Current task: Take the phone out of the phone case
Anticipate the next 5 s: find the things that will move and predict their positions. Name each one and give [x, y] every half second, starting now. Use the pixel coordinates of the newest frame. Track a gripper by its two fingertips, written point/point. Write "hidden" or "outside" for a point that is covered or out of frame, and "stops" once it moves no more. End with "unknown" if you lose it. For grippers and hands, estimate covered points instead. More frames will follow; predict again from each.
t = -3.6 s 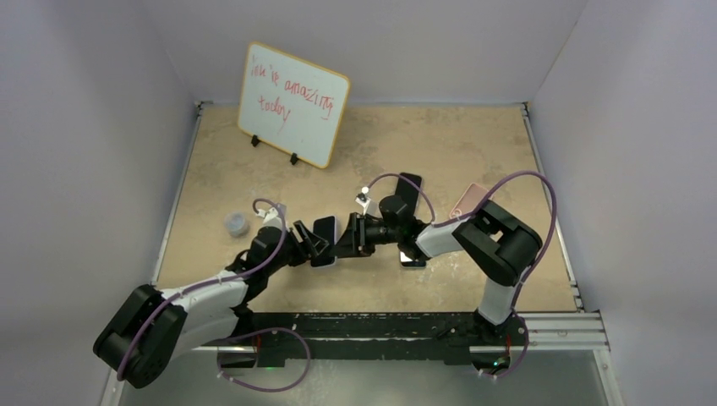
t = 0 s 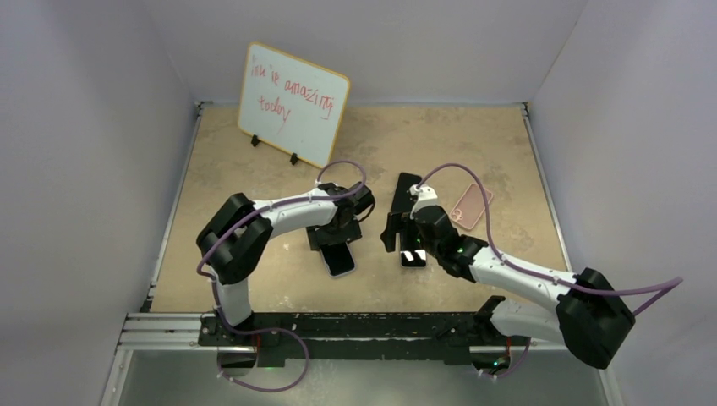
black phone in a lavender case: [335, 253] [335, 253] [338, 253] [343, 251] [351, 253] [358, 257] stops
robot's left gripper: [318, 249]/[347, 242] [321, 249]/[346, 242] [329, 249]/[353, 243] [334, 248]/[354, 241] [342, 247]/[358, 238] [351, 240]/[351, 240] [334, 242]/[354, 238] [337, 248]/[366, 251] [351, 250]/[382, 252] stops
robot's right gripper: [382, 235]/[410, 229] [380, 240]/[407, 233] [367, 253]/[384, 241] [354, 268]/[364, 253] [353, 269]/[359, 256] [353, 275]/[359, 258] [362, 259]/[381, 242] [404, 231]/[433, 230] [418, 225]/[447, 229] stops

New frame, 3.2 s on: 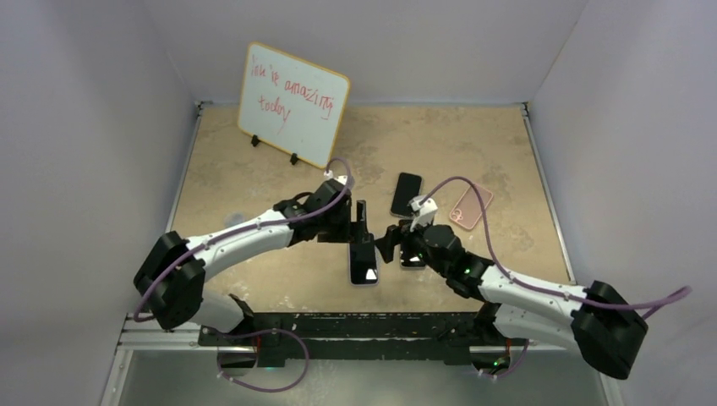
black phone in a lavender case: [363, 259] [363, 259] [363, 259] [363, 259] [363, 259] [363, 259] [361, 257] [356, 249] [351, 242] stops
robot's left gripper: [342, 238]/[367, 238] [347, 247]/[377, 251] [351, 251]/[382, 251] [348, 250]/[381, 249] [347, 253]/[380, 252] [348, 258]/[376, 256] [343, 253]/[366, 251] [337, 241]/[359, 236] [344, 244]/[364, 238] stops
robot's right gripper: [375, 241]/[401, 229] [413, 226]/[442, 228] [419, 225]/[448, 229] [420, 226]/[448, 230] [420, 226]/[449, 230] [421, 226]/[449, 230] [404, 232]/[431, 227] [373, 262]/[392, 243] [359, 265]/[372, 246] [357, 270]/[366, 253] [358, 266]/[362, 259]

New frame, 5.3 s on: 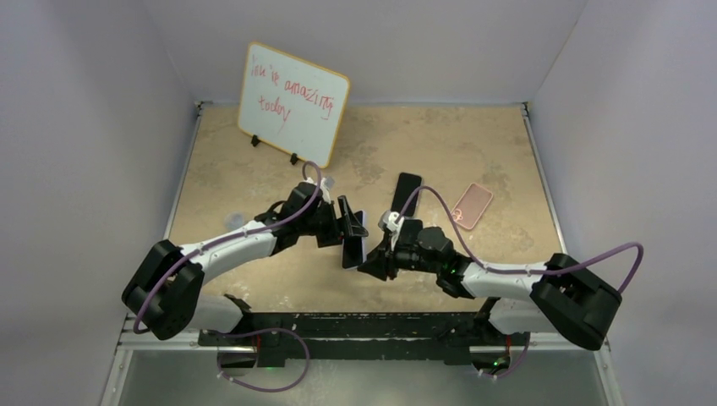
black phone in a lavender case: [354, 239] [353, 237] [349, 239] [346, 237] [341, 229] stops
robot's left gripper: [348, 240]/[366, 234] [347, 239]/[365, 235] [350, 242]/[368, 239] [346, 236]/[363, 226] [335, 232]/[348, 216] stops
robot's right gripper: [357, 267]/[360, 260] [358, 264]/[360, 257] [356, 252]/[356, 251] [359, 254]/[368, 239] [339, 263]/[355, 246] [327, 252]/[344, 239] [324, 258]/[339, 243] [327, 254]/[335, 245] stops

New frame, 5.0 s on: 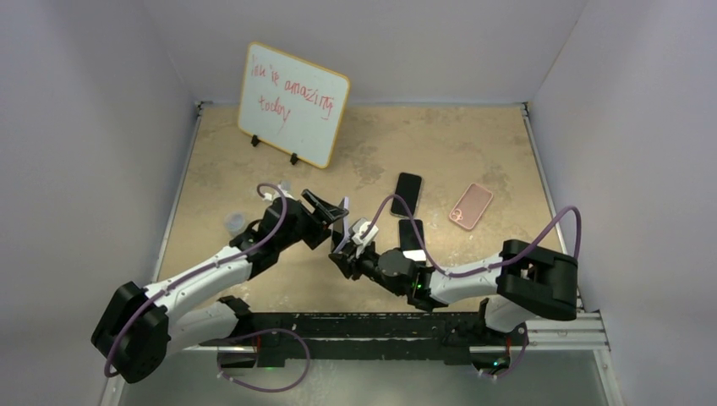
robot's left gripper: [334, 229]/[346, 212] [333, 230]/[345, 214] [331, 228]/[343, 211] [334, 228]/[347, 212] [333, 225]/[348, 211] [336, 224]/[351, 211] [335, 232]/[351, 220] stops
robot's right gripper: [329, 253]/[337, 245] [326, 252]/[335, 244] [331, 249]/[335, 245] [332, 249]/[336, 245] [334, 248]/[337, 243] [340, 252]/[347, 242] [344, 250]/[356, 239] [345, 245]/[353, 236] [350, 248]/[357, 240] [345, 251]/[350, 245] [347, 253]/[347, 252]

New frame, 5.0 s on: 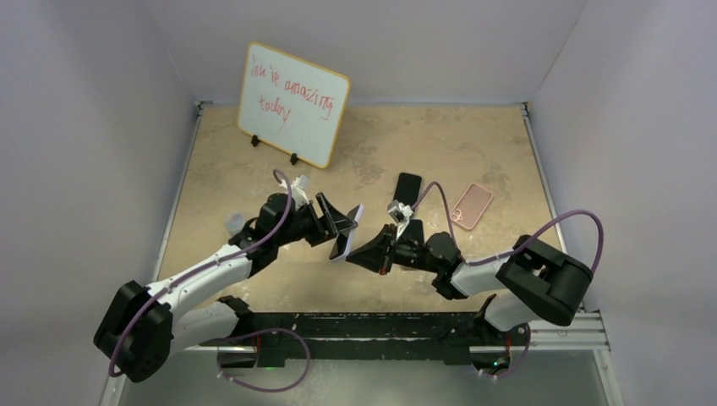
black phone in a lavender case: [346, 232] [347, 235] [340, 236] [334, 233] [334, 234] [334, 235] [335, 234] [336, 232] [336, 230] [335, 228] [333, 224]
robot's left gripper: [342, 232]/[356, 224] [344, 232]/[357, 226] [338, 235]/[351, 223] [328, 235]/[339, 219] [328, 237]/[338, 220] [329, 238]/[339, 221] [328, 235]/[338, 219] [331, 233]/[343, 219] [331, 231]/[342, 217] [330, 230]/[342, 216] [325, 225]/[337, 212]
robot's right gripper: [346, 254]/[347, 253] [348, 243]/[351, 236] [334, 263]/[346, 249] [323, 260]/[338, 246] [320, 257]/[333, 244] [318, 260]/[331, 246] [323, 257]/[328, 251] [327, 254]/[327, 253] [321, 257]/[332, 244] [321, 255]/[334, 243] [326, 252]/[335, 245]

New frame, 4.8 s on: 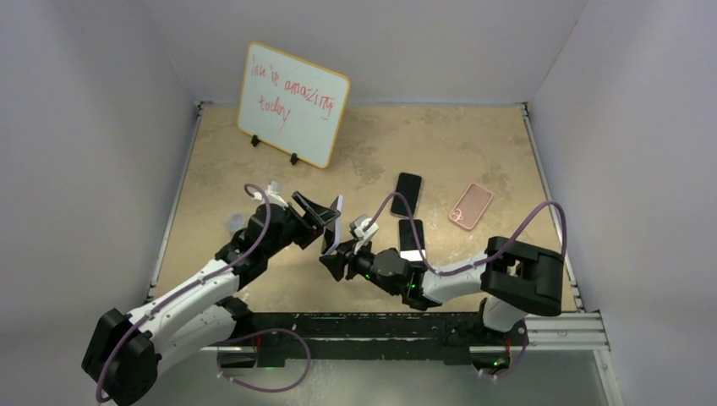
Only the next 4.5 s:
robot's left gripper: [326, 228]/[338, 214] [328, 226]/[343, 216] [334, 231]/[334, 231] [305, 228]/[324, 220] [277, 227]/[299, 216] [271, 230]/[294, 218] [271, 230]/[294, 218] [272, 230]/[295, 219] [275, 230]/[297, 219] [278, 229]/[300, 218]
robot's right gripper: [321, 254]/[334, 244] [347, 241]/[349, 240] [347, 241]/[357, 234] [337, 228]/[357, 207] [340, 234]/[353, 210] stops

